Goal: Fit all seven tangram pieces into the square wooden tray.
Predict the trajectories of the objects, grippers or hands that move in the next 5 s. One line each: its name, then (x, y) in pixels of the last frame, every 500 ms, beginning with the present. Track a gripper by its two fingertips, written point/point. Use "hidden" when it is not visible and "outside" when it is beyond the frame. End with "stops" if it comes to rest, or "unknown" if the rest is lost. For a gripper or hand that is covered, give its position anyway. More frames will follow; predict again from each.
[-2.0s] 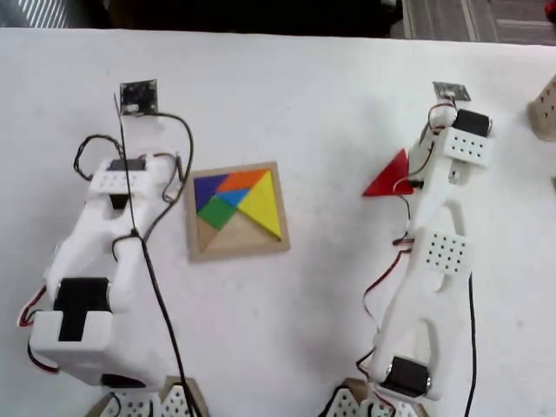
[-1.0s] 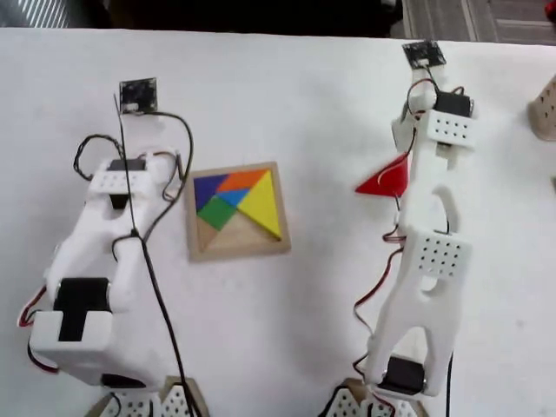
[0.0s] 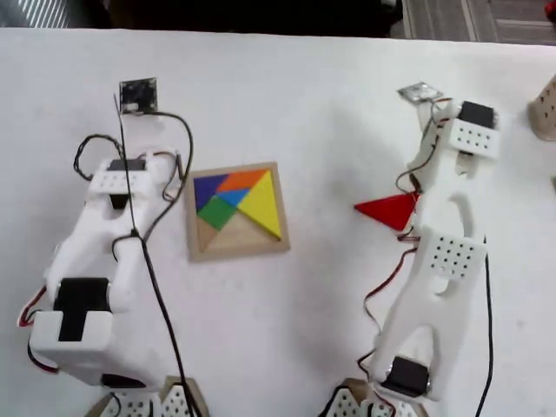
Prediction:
red triangle tangram piece: (392, 210) (389, 209) (388, 214) (387, 221) (387, 223) (387, 223) (385, 231) (382, 238) (381, 241) (382, 239) (381, 235)
right gripper: (417, 190)/(428, 184) (415, 191)/(426, 185) (418, 206)/(429, 199) (430, 227)/(441, 221) (431, 229)/(442, 224) (423, 219)/(435, 215) (401, 224)/(414, 221) (378, 228)/(393, 226) (369, 228)/(386, 226) (370, 224)/(386, 224) (370, 218)/(385, 217)

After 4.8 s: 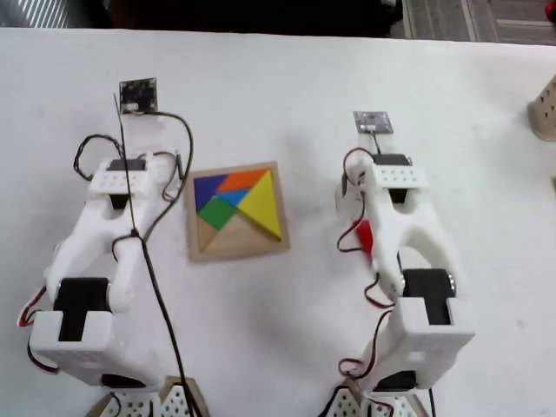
right gripper: (369, 217)/(385, 216) (370, 219)/(386, 219) (372, 222)/(387, 221) (374, 221)/(390, 221) (372, 217)/(391, 217) (371, 215)/(392, 215) (366, 217)/(399, 222) (359, 220)/(404, 229) (360, 219)/(404, 228) (363, 219)/(408, 228) (367, 215)/(412, 224)

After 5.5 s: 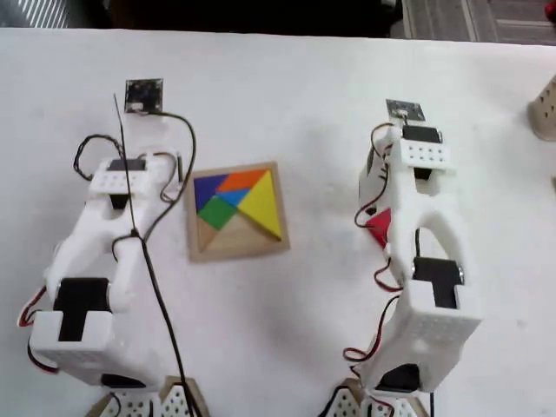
right gripper: (371, 211)/(415, 220) (365, 212)/(409, 220) (359, 213)/(403, 221) (360, 221)/(412, 231) (359, 228)/(418, 238) (360, 223)/(418, 234) (359, 223)/(411, 234) (360, 224)/(409, 234) stops

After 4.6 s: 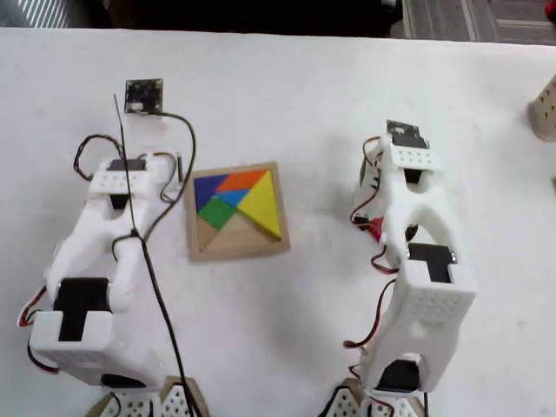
right gripper: (362, 224)/(411, 234) (364, 223)/(413, 233) (366, 222)/(414, 233) (366, 222)/(414, 232) (367, 219)/(415, 230) (371, 215)/(417, 226) (371, 218)/(421, 232) (364, 219)/(413, 234) (365, 217)/(411, 232) (367, 210)/(414, 228) (368, 203)/(417, 223)

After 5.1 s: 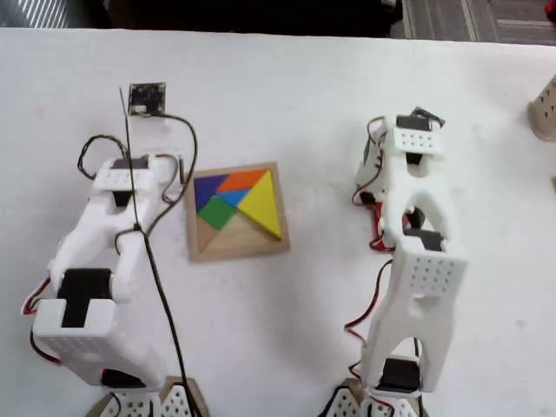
red triangle tangram piece: (393, 217) (394, 216) (395, 215) (390, 207) (385, 200) (383, 199) (383, 199) (386, 200) (390, 201) (392, 202) (397, 208)
right gripper: (368, 202)/(418, 222) (371, 202)/(414, 220) (372, 202)/(416, 218) (366, 196)/(415, 214) (361, 189)/(413, 209) (358, 177)/(404, 200) (356, 183)/(404, 206) (360, 187)/(406, 210) (365, 189)/(409, 211) (368, 190)/(412, 212) (374, 202)/(416, 216)

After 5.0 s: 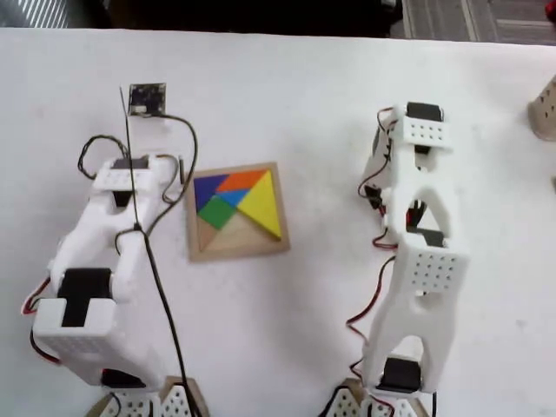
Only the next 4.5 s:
right gripper: (374, 202)/(416, 216) (383, 201)/(424, 221) (372, 204)/(423, 223) (368, 207)/(421, 223) (369, 208)/(418, 220) (370, 208)/(415, 218) (379, 209)/(417, 218) (386, 202)/(422, 203) (434, 195)/(449, 172) (441, 200)/(446, 176)

